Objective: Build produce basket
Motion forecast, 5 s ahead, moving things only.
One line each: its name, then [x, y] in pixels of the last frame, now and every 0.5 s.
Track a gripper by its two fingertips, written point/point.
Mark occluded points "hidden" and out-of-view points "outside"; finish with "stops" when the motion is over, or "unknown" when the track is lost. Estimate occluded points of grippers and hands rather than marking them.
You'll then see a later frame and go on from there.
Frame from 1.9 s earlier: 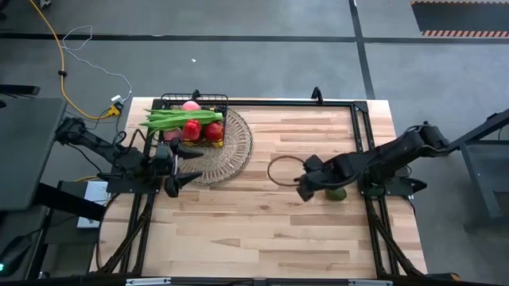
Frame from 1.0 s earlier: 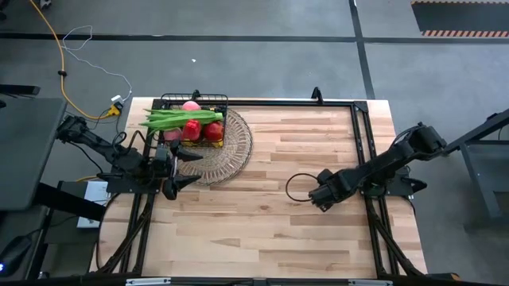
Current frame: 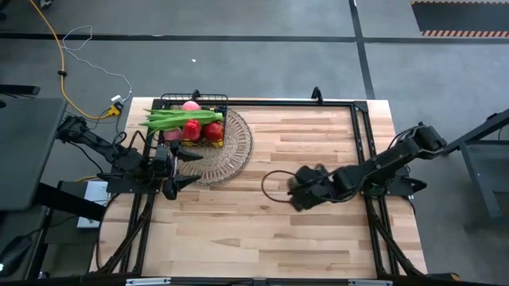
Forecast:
green avocado: [297, 184] [254, 153] [240, 136] [226, 120] [212, 104] [211, 102] [213, 101] stops
robot's left gripper: [203, 158]/[201, 176] [203, 158]/[201, 176] [203, 158]/[201, 176] [203, 158]/[201, 176] [203, 158]/[201, 176] [203, 158]/[201, 176] [203, 159]/[202, 178] [199, 155]/[199, 173] [202, 145]/[203, 164] [201, 133]/[203, 151] [199, 147]/[197, 161]
robot's right gripper: [293, 189]/[302, 179] [248, 157]/[254, 148] [215, 112]/[223, 104] [205, 106]/[214, 99] [205, 106]/[214, 99] [207, 110]/[218, 99] [218, 115]/[227, 99] [253, 132]/[263, 114] [273, 153]/[280, 136] stops

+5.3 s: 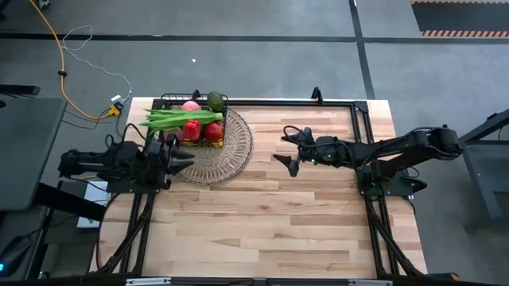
robot's right gripper: [273, 154]/[281, 138] [273, 154]/[282, 141] [276, 154]/[285, 143] [303, 154]/[304, 153] [316, 151]/[316, 151] [320, 153]/[320, 153] stops

